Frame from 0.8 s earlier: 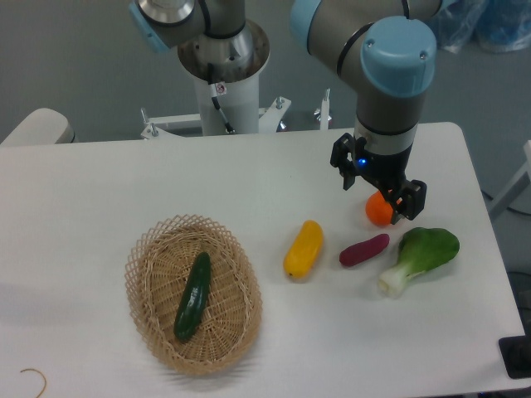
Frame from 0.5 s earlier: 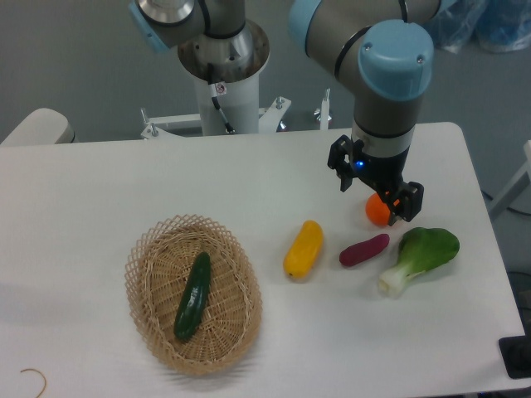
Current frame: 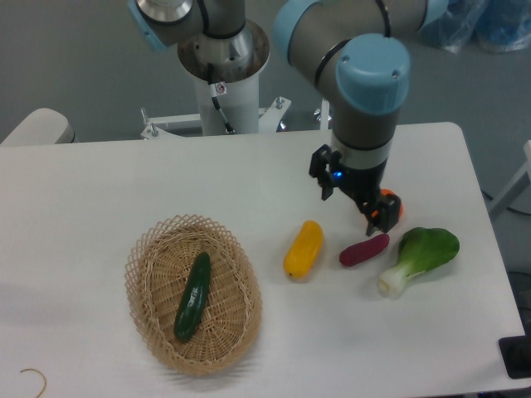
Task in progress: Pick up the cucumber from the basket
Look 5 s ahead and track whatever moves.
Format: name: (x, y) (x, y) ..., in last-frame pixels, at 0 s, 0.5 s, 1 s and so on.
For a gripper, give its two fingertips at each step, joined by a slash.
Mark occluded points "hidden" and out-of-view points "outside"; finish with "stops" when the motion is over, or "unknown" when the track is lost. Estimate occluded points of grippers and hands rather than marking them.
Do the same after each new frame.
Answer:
dark green cucumber: (192, 296) (192, 296) (192, 296) (192, 296) (192, 296) (192, 296) (192, 296) (191, 298) (200, 301) (213, 305) (269, 283)
gripper: (404, 218)/(370, 184) (351, 225)/(313, 198) (293, 226)/(252, 207) (264, 253)/(228, 232) (258, 261)/(223, 241) (260, 265)/(226, 245) (260, 263)/(225, 244) (254, 262)/(233, 250) (251, 262)/(235, 253) (262, 264)/(245, 255) (342, 247)/(324, 235)

